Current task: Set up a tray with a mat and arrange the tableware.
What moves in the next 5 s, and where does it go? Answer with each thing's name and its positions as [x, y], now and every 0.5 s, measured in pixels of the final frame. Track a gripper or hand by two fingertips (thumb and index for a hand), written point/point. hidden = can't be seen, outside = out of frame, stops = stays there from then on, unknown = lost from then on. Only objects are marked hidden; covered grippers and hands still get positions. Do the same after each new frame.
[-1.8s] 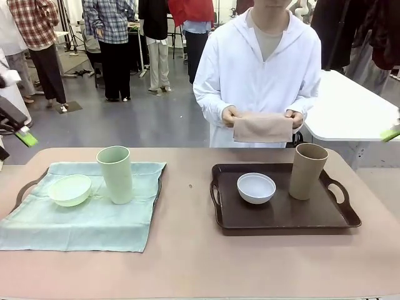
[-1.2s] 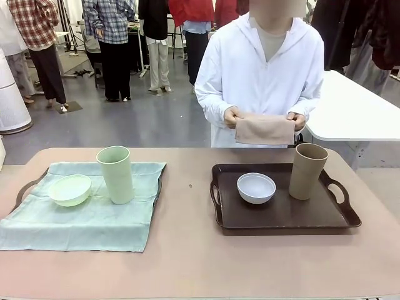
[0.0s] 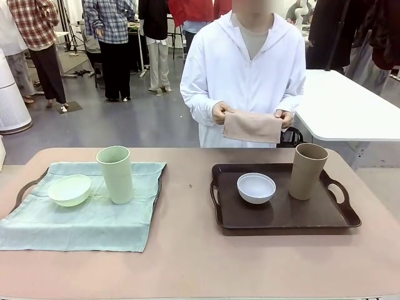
beige cloth mat: [252, 127] [248, 127] [244, 127] [242, 127] [242, 130] [244, 133] [245, 132] [247, 131] [255, 126] [269, 116] [265, 122]
hand on the left: [233, 111]/[229, 114] [238, 106]/[234, 110] [244, 101]/[240, 105] [249, 97]/[246, 103] [250, 96]/[247, 104] [246, 101]/[244, 109] [247, 102]/[248, 108] [243, 98]/[245, 104] [228, 96]/[228, 100] [222, 101]/[220, 104] [223, 94]/[223, 99]
hand on the right: [276, 116]/[281, 119] [267, 108]/[271, 113] [258, 101]/[261, 108] [252, 96]/[253, 104] [251, 95]/[252, 103] [246, 97]/[248, 104] [251, 99]/[251, 105] [257, 101]/[257, 106] [282, 99]/[284, 103] [309, 94]/[314, 97] [302, 105]/[308, 108]
robot's left gripper: outside outside [23, 107]/[16, 135] [117, 124]/[92, 140] [177, 169]/[147, 172] [177, 167]/[146, 171] [200, 166]/[169, 167] [224, 173]/[194, 173] [238, 183]/[208, 182] stops
robot's right gripper: outside outside outside [399, 163]/outside [380, 167]/[387, 159] [381, 165]/[388, 157] [365, 156]/[373, 157] [358, 150]/[363, 161] [351, 167]/[363, 180] [352, 167]/[364, 180] [345, 162]/[360, 178]

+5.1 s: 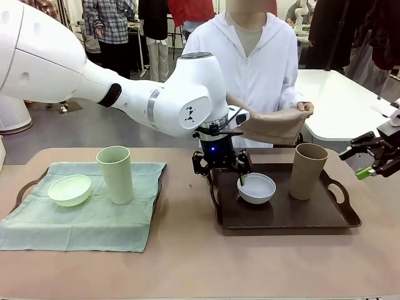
beige cloth mat: [264, 124] [233, 109] [246, 112] [259, 104] [260, 106] [258, 117] [254, 119] [250, 121] [249, 122] [251, 122] [255, 121]
hand on the left: [224, 93]/[223, 97] [241, 64]/[237, 69] [254, 72]/[249, 75] [253, 76]/[252, 81] [254, 74]/[255, 79] [254, 76]/[251, 82] [253, 79]/[249, 83] [251, 81]/[247, 85] [249, 85]/[246, 88] [247, 88]/[245, 92] [242, 91]/[241, 94]
hand on the right: [301, 107]/[306, 111] [269, 103]/[266, 111] [257, 81]/[258, 88] [263, 65]/[260, 69] [267, 66]/[264, 71] [276, 82]/[276, 88] [267, 83]/[265, 88] [258, 83]/[254, 89] [258, 84]/[253, 89] [265, 85]/[259, 90] [275, 85]/[269, 90]
robot's left gripper: [242, 183]/[211, 183] [259, 179]/[229, 180] [263, 187]/[234, 186] [258, 183]/[229, 182] [253, 180]/[225, 178] [251, 181]/[223, 179] [249, 182]/[221, 180] [247, 185]/[219, 184] [239, 191]/[232, 191] [241, 190]/[233, 190] [239, 189]/[238, 189]
robot's right gripper: [341, 159]/[357, 176] [334, 158]/[351, 179] [330, 156]/[343, 176] [322, 158]/[333, 177] [314, 163]/[325, 181] [306, 169]/[318, 186] [298, 173]/[310, 190] [294, 176]/[305, 193] [295, 184]/[298, 188] [296, 186]/[296, 187] [295, 182]/[300, 190]

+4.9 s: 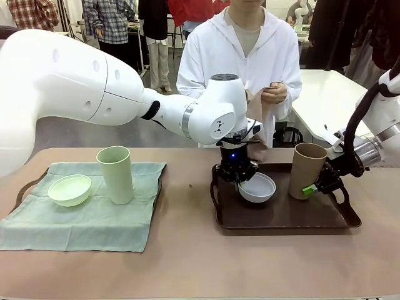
pale blue bowl: [257, 187] [265, 175] [271, 164] [275, 153] [278, 146] stops
tall brown cup: [307, 171] [315, 156] [323, 143] [330, 131] [334, 125] stops
beige cloth mat: [253, 122] [261, 114] [264, 109] [260, 107] [261, 127] [269, 166] [279, 187] [286, 205] stops
hand on the left: [246, 91]/[244, 95] [227, 88]/[225, 91] [211, 84]/[209, 87] [199, 79]/[198, 82] [202, 100]/[202, 105] [217, 147]/[218, 157] [223, 170]/[219, 187] [216, 175]/[208, 193] [217, 159]/[211, 166] [212, 156]/[210, 161] outside
hand on the right: [271, 86]/[264, 90] [294, 83]/[291, 88] [312, 77]/[311, 82] [320, 66]/[318, 71] [326, 91]/[326, 97] [334, 149]/[337, 157] [346, 173]/[352, 184] [345, 179]/[355, 195] [319, 155]/[324, 162] [313, 148]/[319, 157] outside
robot's left gripper: [240, 189]/[238, 189] [239, 188]/[238, 188] [256, 155]/[255, 155] [253, 148]/[251, 149] stops
robot's right gripper: [295, 180]/[301, 191] [296, 175]/[307, 189] [310, 146]/[326, 163] [314, 137]/[331, 155] stops

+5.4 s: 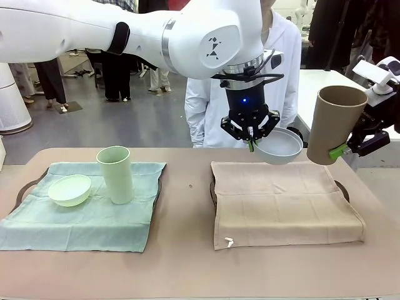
pale blue bowl: [278, 146] [278, 147] [272, 150] [263, 164] [258, 174] [257, 177] [255, 180] [255, 183] [254, 186] stops
tall brown cup: [334, 125] [335, 125] [334, 136] [328, 156] [322, 164] [318, 167] [314, 171] [312, 175] stops
robot's left gripper: [255, 149]/[254, 149] [255, 149]/[254, 149] [251, 151]/[250, 152] [244, 168]/[242, 168] [240, 178]/[239, 178] [241, 178]/[240, 178] [238, 185]/[236, 186] [237, 189]/[236, 189] [242, 188]/[232, 189] [249, 182]/[224, 185] [246, 176]/[221, 178]
robot's right gripper: [314, 137]/[330, 156] [314, 137]/[330, 156] [315, 145]/[331, 163] [310, 165]/[325, 182] [304, 173]/[318, 190] [301, 173]/[315, 190] [299, 178]/[312, 194] [297, 183]/[309, 198] [295, 184]/[309, 202] [306, 177]/[318, 195] [327, 167]/[336, 182]

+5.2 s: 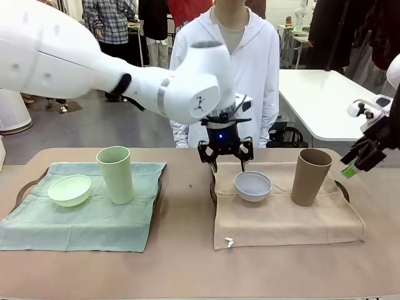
robot's left gripper: [243, 170]/[217, 172] [228, 153]/[200, 152] [216, 146]/[188, 145] [219, 148]/[191, 146] [218, 148]/[190, 146] [218, 147]/[190, 146] [145, 137]/[117, 137] [81, 142]/[53, 138] [80, 144]/[52, 140] [27, 132]/outside [21, 113]/[6, 130]
robot's right gripper: [341, 164]/[344, 176] [364, 151]/[351, 161] [347, 136]/[327, 145] [353, 141]/[334, 149] [352, 141]/[333, 149] [353, 141]/[334, 149] [388, 146]/[365, 151] outside/[392, 155] outside/[393, 154] outside outside

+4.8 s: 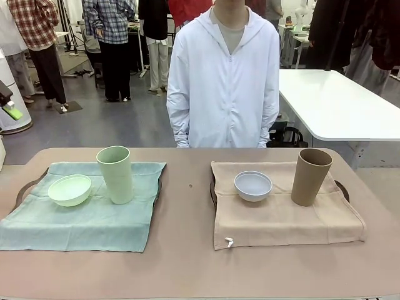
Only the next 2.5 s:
robot's left gripper: [20, 120]/[1, 133] [12, 109]/[2, 130] outside outside stops

